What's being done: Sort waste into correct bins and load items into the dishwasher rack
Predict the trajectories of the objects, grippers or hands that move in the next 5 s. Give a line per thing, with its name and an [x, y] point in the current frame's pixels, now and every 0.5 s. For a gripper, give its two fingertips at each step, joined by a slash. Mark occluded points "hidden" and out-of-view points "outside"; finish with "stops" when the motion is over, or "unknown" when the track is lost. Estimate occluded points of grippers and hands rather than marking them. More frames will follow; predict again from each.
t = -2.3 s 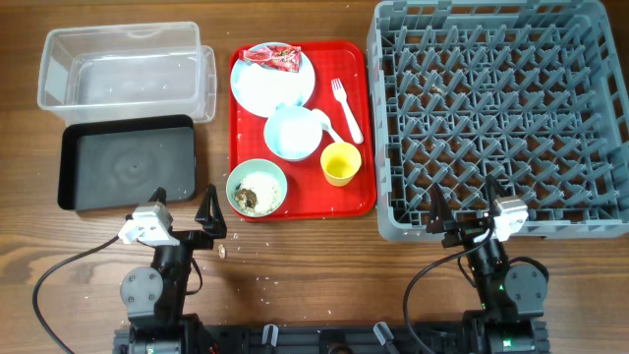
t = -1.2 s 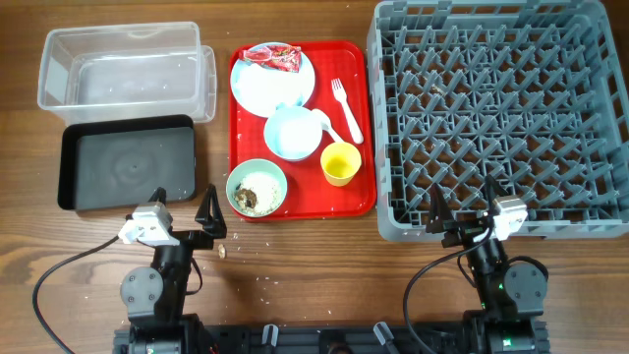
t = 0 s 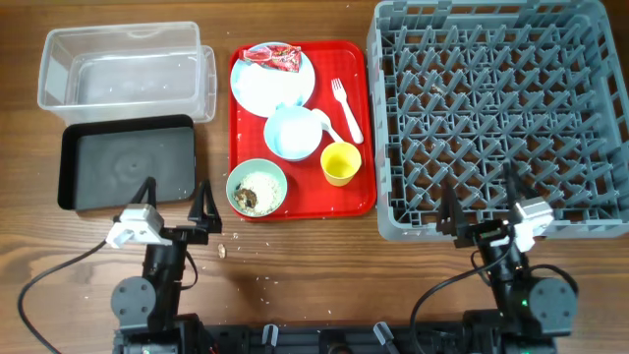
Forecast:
crumpled white napkin: [269, 87] [269, 87] [269, 87] [272, 91] [275, 96] [236, 74] [161, 64] [136, 101] [133, 97] stops
red snack wrapper: [274, 58] [274, 58] [274, 58] [276, 60] [277, 61] [278, 62] [278, 62] [278, 62] [278, 62] hidden [289, 57]
robot's left gripper: [152, 179]/[203, 178] [155, 95]/[209, 99] [235, 51]/[277, 49] [243, 94]/[282, 80] [254, 97]/[277, 88] [256, 77]/[256, 77] [128, 70]/[132, 66] [112, 105]/[141, 75] [174, 53]/[210, 30] [264, 63]/[303, 51] [274, 62]/[296, 56]
robot's right gripper: [445, 179]/[502, 165] [448, 123]/[510, 109] [427, 118]/[478, 110] [417, 129]/[464, 128] stops

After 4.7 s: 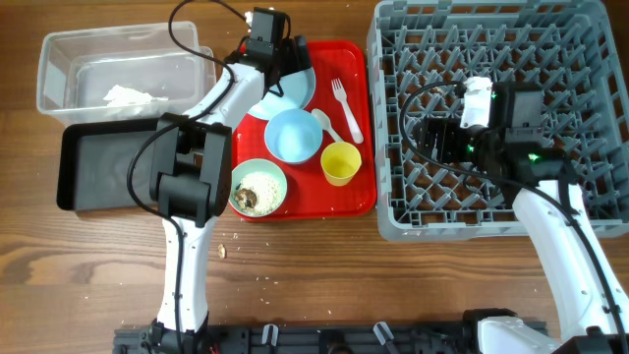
red snack wrapper: hidden [289, 57] [287, 69] [286, 81] [266, 84] [199, 56] [172, 53] [169, 65] [167, 77] stops
robot's left gripper: [267, 62]/[305, 52] [272, 66]/[296, 59] [270, 76]/[296, 67] [264, 69]/[290, 56] [274, 79]/[290, 72] [252, 53]/[252, 53] [129, 83]/[151, 63] [138, 70]/[169, 45] [269, 100]/[309, 94] [314, 144]/[352, 146] [334, 155]/[336, 155]

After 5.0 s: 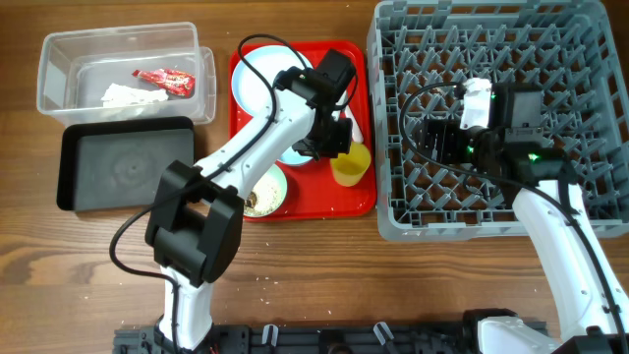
yellow cup: [350, 163] [358, 164] [360, 163] [336, 105] [343, 90] [343, 91] [413, 104] [419, 172] [414, 204] stops
robot's left gripper: [334, 155]/[336, 155] [335, 159]/[343, 159] [344, 160]/[344, 160] [309, 100]/[309, 100] [332, 102]/[332, 102] [336, 106]/[336, 100] [301, 108]/[310, 100] [253, 116]/[273, 110] [250, 116]/[271, 111] [250, 118]/[272, 112] [222, 124]/[243, 116]
robot's right gripper: [415, 132]/[461, 131] [415, 132]/[461, 131] [410, 131]/[454, 131] [378, 104]/[404, 89] [336, 110]/[351, 91] [336, 104]/[345, 91] [408, 109]/[425, 113] [408, 185]/[437, 191] [405, 193]/[446, 201] [385, 117]/[424, 123] [326, 110]/[353, 115]

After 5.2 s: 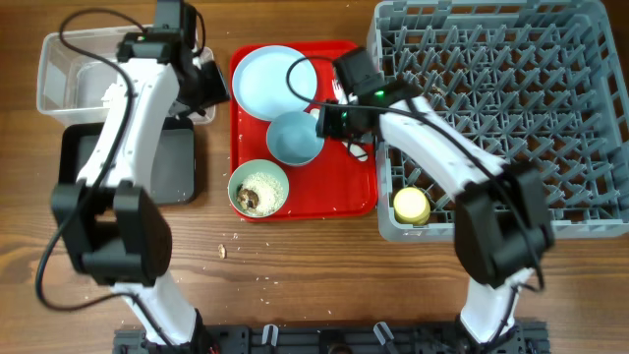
light blue bowl: [295, 138] [349, 85] [403, 31] hidden hidden hidden hidden hidden [403, 73] stops
green bowl: [258, 188] [258, 188] [258, 188] [258, 188] [258, 188] [258, 188] [258, 188] [258, 188] [259, 188] [262, 189] [242, 176]
rice and food scraps: [258, 194] [258, 194] [258, 194] [258, 194] [258, 194] [258, 194] [258, 194] [258, 194] [259, 194] [263, 194] [244, 181]
robot's left gripper: [197, 106]/[224, 96] [179, 97]/[226, 80] [178, 97]/[225, 80] [178, 97]/[225, 80] [178, 97]/[225, 80] [178, 97]/[225, 80] [178, 97]/[225, 80] [179, 97]/[226, 80] [244, 129]/[279, 117] [282, 188]/[306, 186] [285, 184]/[285, 184]
robot's right gripper: [317, 130]/[338, 135] [323, 153]/[323, 153] [440, 38]/[441, 38] [469, 9]/[470, 9] [445, 26]/[445, 26] [411, 50]/[435, 40] [351, 75]/[400, 59] [330, 96]/[374, 91] [449, 72]/[500, 84] stops

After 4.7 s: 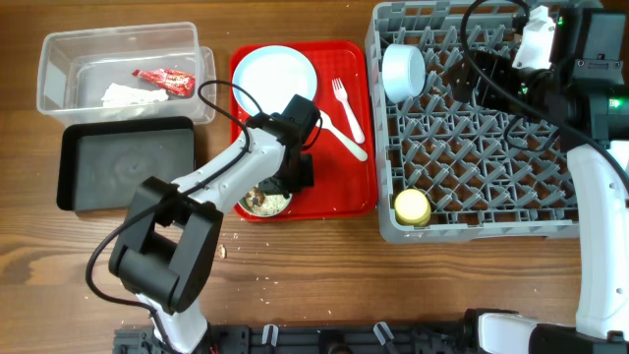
green bowl: [263, 189] [231, 169] [186, 152] [157, 135] [148, 130] [177, 134] [267, 159] [275, 164] [274, 164] [274, 164] [286, 153]
rice and food scraps: [264, 195] [234, 173] [180, 164] [150, 169] stops
robot's left gripper: [292, 190]/[294, 190] [267, 166]/[267, 166] [187, 135]/[187, 135] [151, 121]/[151, 121] [129, 115]/[129, 115] [168, 114]/[168, 114] [280, 153]/[280, 153] [296, 168]/[320, 169] [226, 134]/[259, 123] [160, 131]/[202, 104] [160, 131]/[202, 104]
robot's right gripper: [449, 73]/[499, 85] [449, 73]/[499, 85] [449, 73]/[499, 85] [449, 73]/[499, 85] [449, 73]/[499, 85] [449, 73]/[499, 84] [449, 72]/[499, 84] [397, 82]/[444, 90] [322, 97]/[362, 98] [289, 163]/[309, 163] [312, 156]/[313, 156]

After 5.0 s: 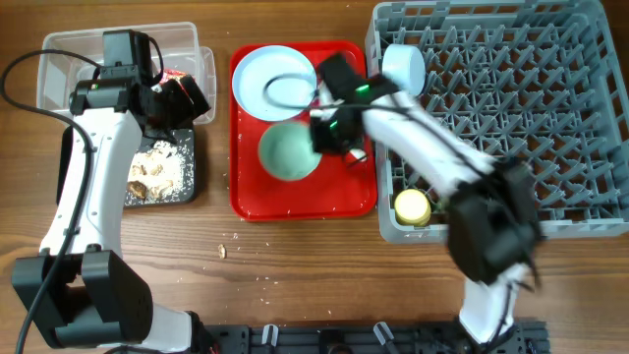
green bowl: [289, 150] [435, 75] hidden hidden [440, 98] [439, 99] [437, 100] [431, 107] [419, 121] [409, 133] [409, 133]
robot's right gripper: [319, 149]/[319, 149] [484, 85]/[484, 85] [486, 104]/[486, 104] [474, 94]/[475, 94] [449, 99]/[449, 99] [459, 84]/[460, 84] [458, 99]/[458, 99] [418, 115]/[435, 106] [383, 123]/[411, 106] [284, 67]/[319, 62] [298, 100]/[317, 103]

